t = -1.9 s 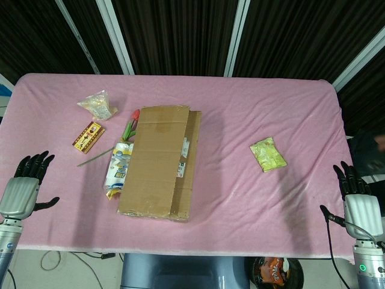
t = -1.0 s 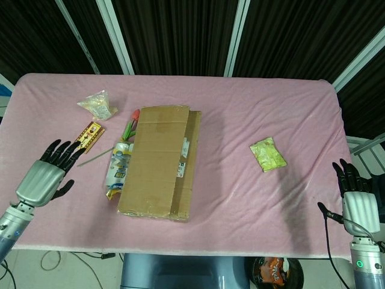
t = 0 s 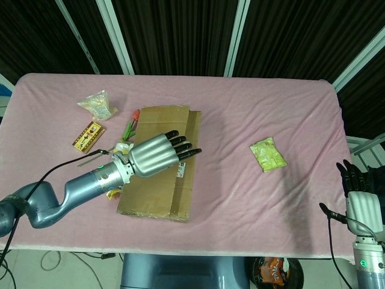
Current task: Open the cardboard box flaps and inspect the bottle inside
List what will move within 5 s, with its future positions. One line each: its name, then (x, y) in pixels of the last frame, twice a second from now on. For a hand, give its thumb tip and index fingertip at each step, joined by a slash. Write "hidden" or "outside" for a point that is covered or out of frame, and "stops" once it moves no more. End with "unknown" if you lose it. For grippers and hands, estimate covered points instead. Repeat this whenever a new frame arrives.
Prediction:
brown cardboard box: (161, 163) (161, 163) (157, 163) (156, 162) (156, 162) (152, 161) (155, 164) stops
left robot hand: (168, 161)/(200, 151) (179, 170)/(208, 162) (176, 169)/(204, 160) (167, 164)/(196, 152) (143, 155)/(174, 140) (99, 158)/(127, 137) (65, 166)/(83, 138) (54, 199)/(49, 156) (49, 196)/(38, 155) stops
right robot hand: (321, 204)/(337, 163) (321, 205)/(339, 164) (322, 204)/(339, 164) (322, 204)/(340, 164) (323, 204)/(342, 164) (324, 204)/(343, 163) (323, 202)/(340, 161) (316, 192)/(324, 151) (264, 151)/(246, 129) (178, 154)/(158, 144) (152, 171)/(132, 167)

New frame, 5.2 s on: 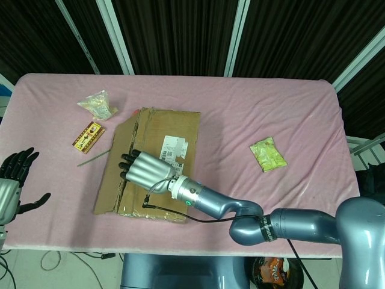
brown cardboard box: (155, 164) (155, 164) (156, 164) (157, 164) (156, 163) (157, 162) (161, 162) (164, 162) (165, 162) (171, 162) (170, 164)
left robot hand: (49, 194)/(38, 153) (49, 194)/(38, 152) (51, 194)/(39, 153) (51, 194)/(40, 153) (52, 196)/(42, 154) (53, 196)/(43, 155) (54, 197)/(44, 156) stops
right robot hand: (141, 178)/(122, 176) (137, 180)/(119, 179) (140, 180)/(125, 179) (140, 180)/(125, 174) (142, 174)/(124, 164) (155, 165)/(135, 149) (168, 149)/(150, 130) (176, 134)/(163, 112) (199, 124)/(187, 104) (229, 116)/(219, 95) (268, 136)/(261, 107)

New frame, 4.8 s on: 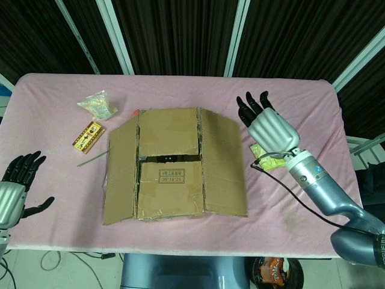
left robot hand: (53, 198)/(45, 157) (54, 199)/(48, 158) (54, 199)/(49, 158) (61, 192)/(58, 152) (92, 170)/(96, 135) (134, 158)/(149, 132) (155, 159)/(170, 139) (169, 162)/(185, 146) (171, 162)/(186, 146) (170, 158)/(185, 139) (174, 160)/(191, 140)
right robot hand: (244, 119)/(238, 98) (305, 162)/(295, 122) (322, 194)/(330, 155) (325, 196)/(336, 159) stops

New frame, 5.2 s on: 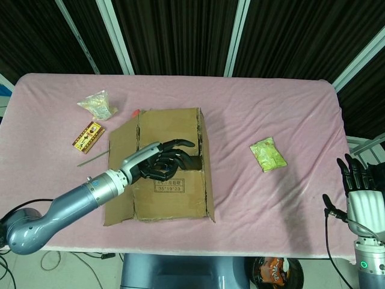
left robot hand: (176, 164)/(194, 145) (181, 179)/(202, 160) (181, 197)/(204, 180) (175, 209)/(199, 192) (168, 213)/(190, 197) (161, 210)/(181, 191) (128, 183)/(135, 148) (73, 177)/(65, 135) (46, 188)/(31, 148) (44, 189)/(27, 151) (45, 188)/(27, 150)
right robot hand: (324, 195)/(338, 159) (324, 195)/(337, 159) (325, 195)/(338, 159) (325, 195)/(339, 159) (325, 195)/(339, 159) (325, 195)/(339, 159) (325, 195)/(338, 158) (323, 194)/(336, 157) (296, 184)/(303, 145) (236, 180)/(231, 146) (176, 185)/(162, 159)

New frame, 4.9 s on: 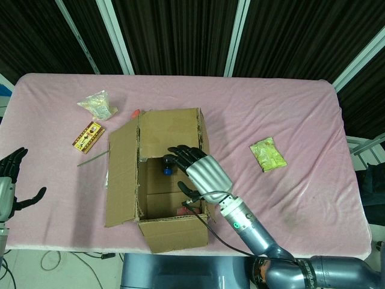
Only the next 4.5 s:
left robot hand: (45, 188)/(27, 150) (45, 187)/(27, 149) (46, 188)/(28, 149) (47, 188)/(29, 150) (48, 188)/(29, 150) (48, 188)/(29, 151) (47, 188)/(28, 151) (48, 190)/(29, 151) (50, 194)/(31, 151) (49, 195)/(35, 153)
right robot hand: (179, 183)/(164, 157) (165, 191)/(156, 166) (172, 190)/(162, 169) (173, 181)/(165, 160) (170, 170)/(161, 148) (168, 139)/(159, 119) (165, 117)/(155, 86) (182, 122)/(172, 87) (232, 136)/(227, 92) (288, 188)/(295, 145)

